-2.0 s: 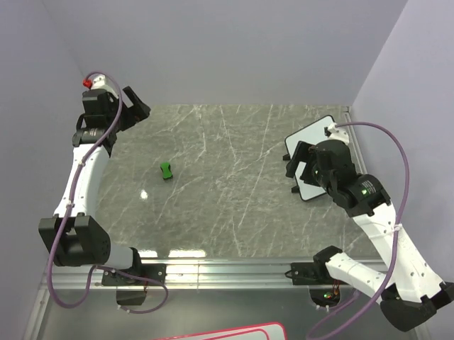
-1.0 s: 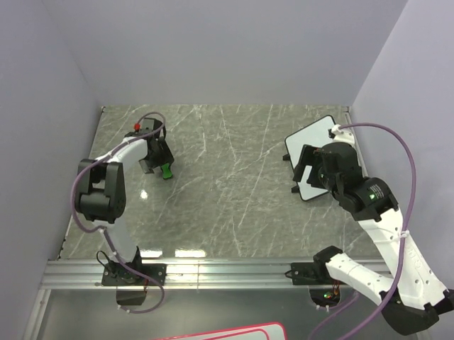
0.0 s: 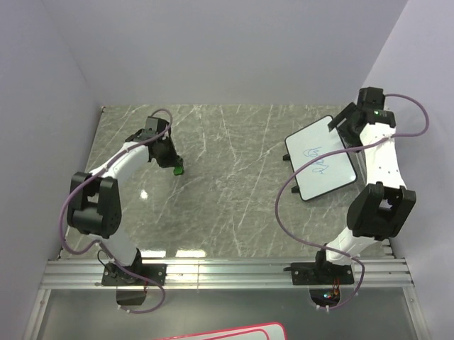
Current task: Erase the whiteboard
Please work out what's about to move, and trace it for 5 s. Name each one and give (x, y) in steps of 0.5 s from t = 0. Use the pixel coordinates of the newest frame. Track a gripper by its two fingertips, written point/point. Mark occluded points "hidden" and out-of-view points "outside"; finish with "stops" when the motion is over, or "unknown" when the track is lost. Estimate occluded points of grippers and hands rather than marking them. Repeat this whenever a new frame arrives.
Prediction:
green eraser: (178, 166) (178, 169) (178, 169) (179, 169) (179, 169) (180, 165) (182, 162) (185, 157) (216, 151) (231, 153) (228, 143)
small whiteboard on stand: (319, 158) (319, 158) (316, 156) (301, 151) (256, 150) (229, 152) (228, 118) (235, 152) stops
robot's left gripper: (178, 164)/(179, 164) (180, 166)/(180, 165) (179, 167)/(180, 167) (180, 168)/(180, 167) (180, 166)/(180, 166) (180, 163)/(181, 163) (182, 159)/(183, 159) (185, 155)/(185, 155) (220, 143)/(221, 143) (234, 151)/(234, 151) (233, 144)/(233, 143)
robot's right gripper: (332, 131)/(348, 147) (338, 143)/(354, 158) (334, 141)/(345, 150) (330, 142)/(330, 142) (278, 138)/(278, 138) (244, 138)/(244, 138) (240, 100)/(240, 100) (244, 131)/(244, 131) (245, 134)/(245, 134) stops

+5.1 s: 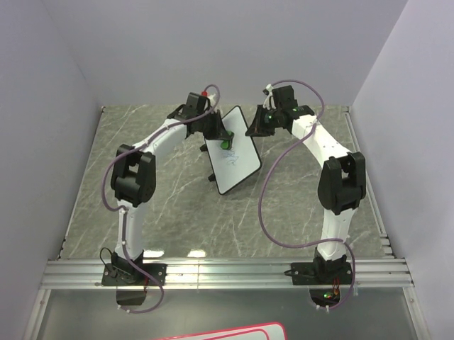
green eraser: (227, 140) (223, 146) (223, 152) (219, 145) (226, 144) (215, 148) (215, 144) (224, 139) (217, 138) (232, 144) (221, 153)
robot's left gripper: (229, 139)/(229, 139) (226, 148)/(226, 148) (226, 149)/(226, 149) (221, 145)/(222, 144) (231, 144)/(232, 144) (209, 147)/(210, 147) (219, 141)/(219, 141) (225, 137)/(226, 136) (215, 137)/(216, 137) (235, 143)/(235, 143) (224, 152)/(224, 152)

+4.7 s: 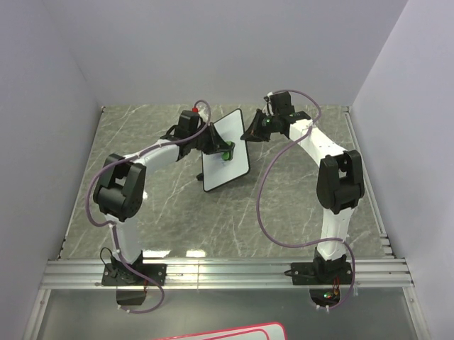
green eraser: (228, 152) (214, 154) (218, 157) (228, 159) (219, 162) (187, 164) (169, 180) (165, 187) (158, 188) stops
robot's left gripper: (230, 150)/(230, 150) (215, 153)/(215, 153) (216, 156)/(217, 156) (230, 158)/(231, 158) (220, 161)/(221, 160) (201, 162)/(201, 162) (168, 178)/(168, 178) (165, 186)/(166, 186) (154, 187)/(174, 180) (140, 144)/(164, 133) (129, 122)/(153, 110)
robot's right gripper: (242, 139)/(242, 139) (242, 139)/(242, 139) (241, 138)/(241, 138) (242, 139)/(242, 139) (242, 139)/(242, 139) (241, 143)/(241, 143) (241, 144)/(241, 144) (235, 140)/(247, 146) (257, 126)/(274, 134) (286, 154)/(304, 164) (299, 141)/(316, 152)

